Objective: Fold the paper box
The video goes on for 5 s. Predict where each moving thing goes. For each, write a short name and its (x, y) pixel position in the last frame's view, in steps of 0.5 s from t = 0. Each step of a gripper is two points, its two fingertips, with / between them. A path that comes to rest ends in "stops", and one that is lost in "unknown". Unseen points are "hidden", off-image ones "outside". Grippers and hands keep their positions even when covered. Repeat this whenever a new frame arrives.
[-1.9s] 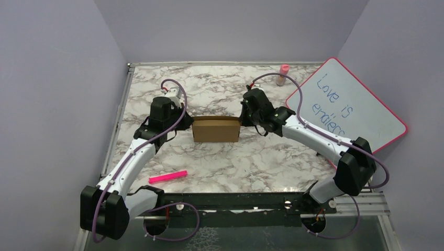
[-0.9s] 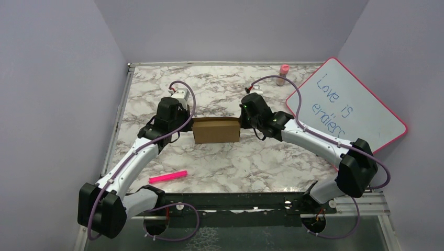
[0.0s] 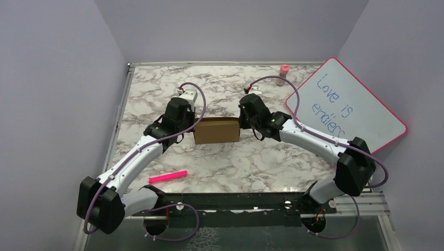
robot's left gripper: (194, 122)/(194, 122) (194, 126)/(194, 126) (191, 129)/(199, 129) (186, 127)/(201, 127) (185, 123)/(197, 119) (186, 130)/(196, 125) (185, 129)/(194, 124) (187, 128)/(193, 123) (190, 128)/(195, 124) stops
robot's right gripper: (239, 121)/(239, 121) (239, 123)/(240, 122) (230, 126)/(242, 125) (230, 126)/(247, 125) (225, 127)/(241, 125) (223, 125)/(241, 123) (229, 120)/(247, 120) (237, 121)/(247, 125) (239, 121)/(245, 127) (238, 122)/(242, 127) (238, 125)/(240, 128)

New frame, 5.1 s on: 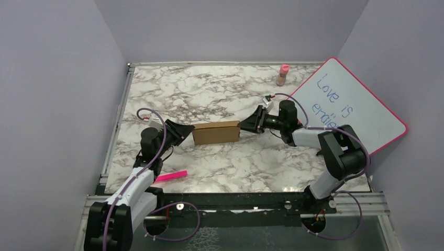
robot's left gripper: (191, 129)/(194, 126) (190, 130)/(192, 129) (190, 129)/(191, 128) (190, 130)/(191, 129) (190, 130)/(191, 129) (190, 130)/(191, 129) (187, 129)/(193, 125) (181, 115)/(194, 115) (207, 114)/(217, 125) (216, 121)/(221, 131) (221, 122)/(223, 127)
robot's right gripper: (238, 125)/(240, 128) (239, 126)/(240, 128) (239, 124)/(241, 125) (240, 123)/(243, 125) (240, 123)/(241, 124) (241, 123)/(242, 124) (241, 120)/(245, 122) (246, 117)/(254, 116) (253, 121)/(264, 117) stops

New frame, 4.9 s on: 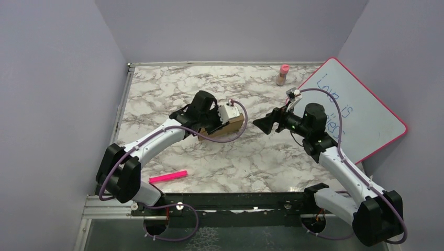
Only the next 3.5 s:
brown cardboard box: (221, 128) (224, 116) (225, 117) (225, 121) stops
robot's left gripper: (221, 122)/(222, 127) (221, 113)/(222, 118) (227, 116)/(228, 123) (232, 126)/(235, 140) (212, 97)/(227, 110) (159, 90)/(178, 87) (135, 108)/(157, 103) (135, 107)/(157, 102)
robot's right gripper: (255, 121)/(266, 115) (257, 123)/(268, 116) (260, 124)/(272, 117) (264, 125)/(278, 119) (276, 118)/(294, 116) (296, 112)/(317, 114) (300, 111)/(321, 114) (300, 111)/(322, 114)

